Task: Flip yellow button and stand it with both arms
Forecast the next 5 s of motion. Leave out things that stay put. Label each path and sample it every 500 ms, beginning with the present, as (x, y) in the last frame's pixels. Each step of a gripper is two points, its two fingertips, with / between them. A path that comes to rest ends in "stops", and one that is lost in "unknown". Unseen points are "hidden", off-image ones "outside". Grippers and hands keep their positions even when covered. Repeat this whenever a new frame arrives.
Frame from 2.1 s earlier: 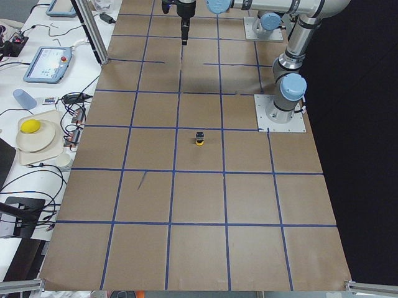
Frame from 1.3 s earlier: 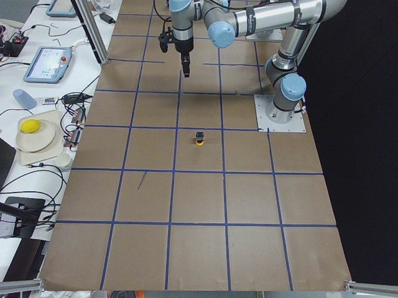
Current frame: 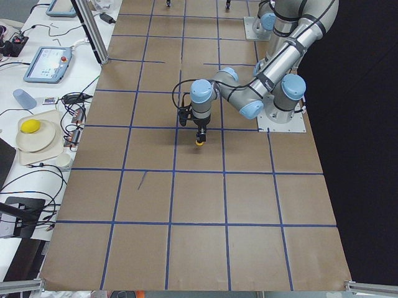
yellow push button with black body: (200, 138) (200, 138) (200, 138) (199, 138) hidden hidden (193, 45) (196, 15) hidden hidden hidden
robot's left gripper: (203, 140)/(202, 124) (203, 142)/(202, 129) (202, 142)/(201, 130) (200, 140)/(200, 132) (196, 127)/(196, 121) (192, 92)/(192, 86) (193, 49)/(193, 43) (197, 20)/(198, 14) (200, 7)/(200, 2) outside outside

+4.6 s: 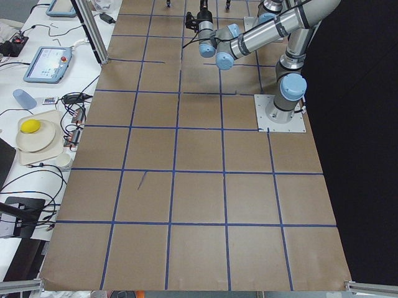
robot's left gripper: outside outside outside outside outside outside outside (190, 11)/outside (186, 22)/(187, 4) (193, 40)/(192, 27) (192, 43)/(192, 31)

